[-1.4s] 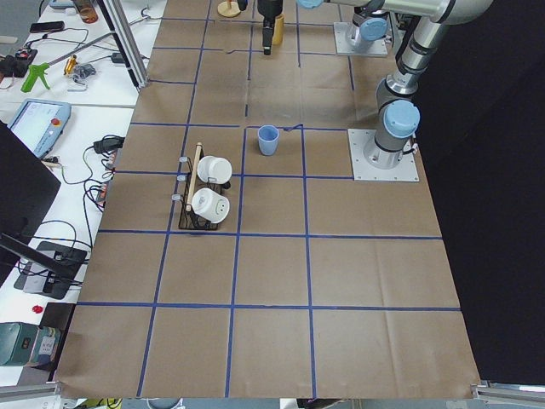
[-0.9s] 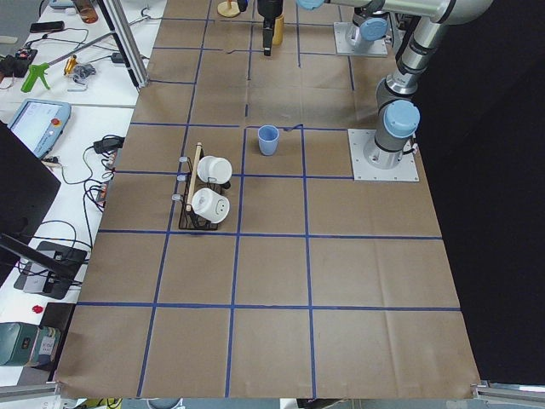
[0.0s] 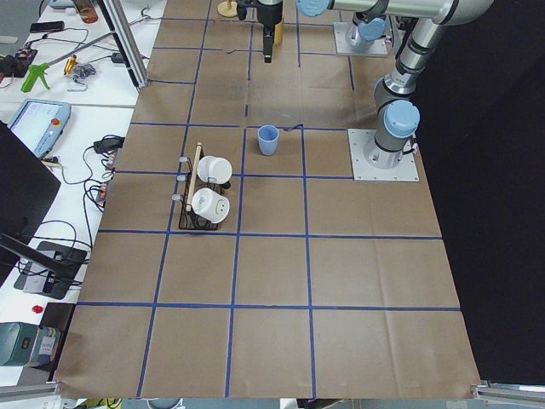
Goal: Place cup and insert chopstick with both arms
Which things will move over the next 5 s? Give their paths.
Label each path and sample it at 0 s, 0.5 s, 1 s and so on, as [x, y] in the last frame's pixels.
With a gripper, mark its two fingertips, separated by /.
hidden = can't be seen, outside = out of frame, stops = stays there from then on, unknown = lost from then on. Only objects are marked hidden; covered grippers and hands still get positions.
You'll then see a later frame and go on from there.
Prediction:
light blue cup: [268, 141] [269, 141] [269, 141] [269, 141] [258, 119] [247, 98] [248, 91] [249, 83] [250, 76] stops
pink chopstick: hidden hidden hidden [272, 22] hidden hidden hidden hidden hidden hidden [232, 25]
left gripper: outside outside outside [262, 9]/[265, 7] outside outside outside outside outside outside [216, 3]/[219, 2]
right gripper: [267, 63]/[267, 58] [268, 86]/[268, 81] [268, 109]/[268, 104] [269, 131]/[269, 127] [257, 112]/[257, 108] [246, 89]/[246, 87] [247, 80]/[247, 76] [247, 70]/[247, 65] [248, 60]/[248, 55] [258, 53]/[258, 47] [260, 50]/[260, 45]

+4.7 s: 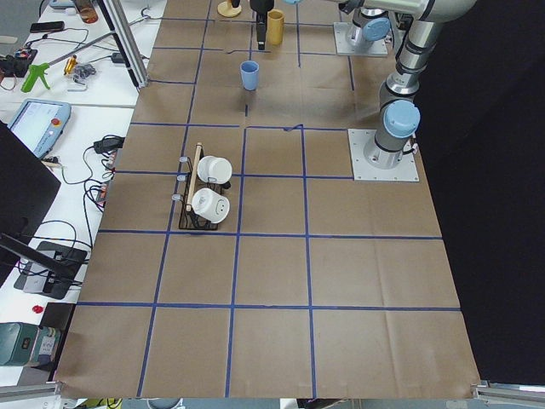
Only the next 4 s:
pink chopstick: hidden [232, 25] [234, 36] [237, 48] [240, 61] stops
left gripper: outside [216, 3]/[219, 2] [219, 16]/[222, 15] [222, 30]/[224, 29] [224, 44]/[227, 43] [223, 44]/[227, 37] outside outside outside

